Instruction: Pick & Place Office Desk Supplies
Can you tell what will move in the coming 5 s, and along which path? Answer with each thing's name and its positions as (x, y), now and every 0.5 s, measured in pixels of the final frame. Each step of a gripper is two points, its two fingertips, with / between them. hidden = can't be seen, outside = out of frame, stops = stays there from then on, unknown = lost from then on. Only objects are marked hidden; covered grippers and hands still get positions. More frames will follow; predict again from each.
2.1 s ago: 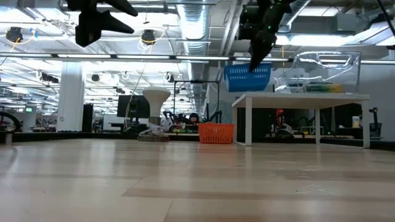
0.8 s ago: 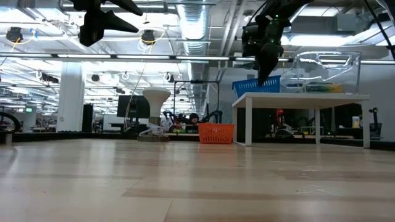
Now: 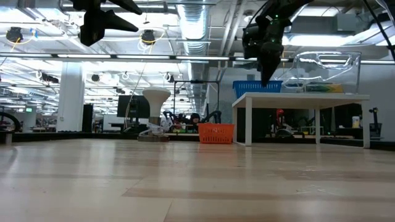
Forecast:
orange plastic basket: (216, 133) (216, 133) (216, 133) (216, 133) (216, 133) (216, 133) (216, 133) (216, 133) (216, 133) (218, 133) (219, 122)
robot's left gripper: (138, 29)/(142, 15) (139, 28)/(142, 13) (138, 28)/(142, 13) (139, 30)/(142, 15) (139, 29)/(142, 14) (134, 25)/(136, 8) (134, 19)/(136, 1) (135, 16)/outside (137, 13)/outside stops
robot's right gripper: (262, 86)/(261, 87) (268, 88)/(268, 89) (267, 83)/(267, 84) (258, 66)/(258, 67) (205, 38)/(205, 41) (199, 100)/(202, 100) (202, 120)/(203, 116) (207, 123)/(209, 122) (205, 125)/(207, 124) (210, 132)/(211, 131) (217, 131)/(217, 131)

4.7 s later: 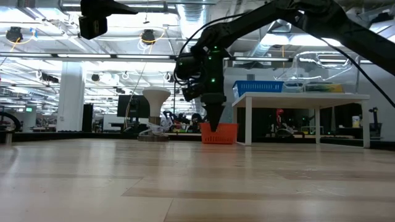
orange plastic basket: (219, 133) (218, 115) (217, 97) (221, 77) (227, 57) (232, 37) (236, 41) (241, 51) (246, 60) (248, 61) (248, 62)
robot's left gripper: (138, 12)/outside (138, 12)/outside (128, 10)/outside (52, 22)/outside (40, 36)/(32, 14) (53, 39)/(49, 19) (86, 16)/outside (98, 20)/outside (92, 27)/outside (83, 22)/outside (79, 21)/outside
robot's right gripper: (212, 132)/(212, 132) (214, 128)/(214, 128) (202, 87)/(202, 87) (197, 63)/(197, 63) (175, 45)/(176, 45) (209, 17)/(209, 18) outside/(228, 0) (218, 35)/(219, 35) (221, 47)/(222, 47) (222, 49)/(222, 49) (223, 51)/(223, 51)

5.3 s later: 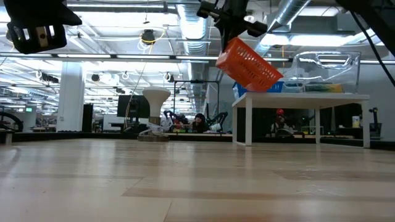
orange plastic basket: (249, 65) (250, 68) (256, 71) (261, 74) (262, 77) (264, 79) (264, 79) (264, 79) (264, 79) (266, 80) (268, 81)
robot's left gripper: (77, 20)/outside (77, 20)/outside (77, 20)/outside (76, 19)/outside (74, 17)/outside (74, 17)/outside (75, 17)/outside (82, 19)/outside outside outside outside
robot's right gripper: (224, 54)/(224, 54) (226, 57)/(226, 57) (227, 59)/(227, 60) (232, 68)/(232, 68) (231, 69)/(233, 69) (231, 69)/(235, 70) (231, 66)/(235, 66) (212, 56)/(216, 58) (232, 79)/(235, 80) (234, 84)/(237, 84) (237, 74)/(239, 74)

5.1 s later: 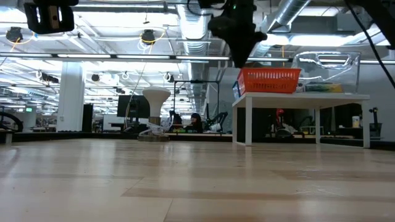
robot's left gripper: outside outside outside outside outside outside (120, 1)/outside (121, 35)/(121, 35) (92, 45)/(92, 44) (95, 62)/(95, 61) (97, 72)/(97, 72)
robot's right gripper: (237, 69)/(239, 69) (250, 62)/(251, 62) (296, 79)/(296, 79) (294, 78)/(294, 78) (291, 79)/(291, 79) (292, 78)/(292, 78) (274, 21)/(275, 22) outside outside outside (195, 4)/(196, 6)

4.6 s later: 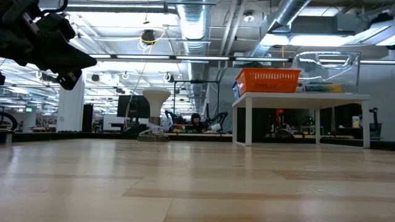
robot's left gripper: (96, 64)/(96, 64) (97, 75)/(97, 75) (98, 79)/(98, 79) (98, 80)/(98, 79) (99, 78)/(99, 78) stops
robot's right gripper: outside outside outside (326, 2)/(325, 3) (324, 39)/(323, 39) (324, 64)/(323, 65) stops

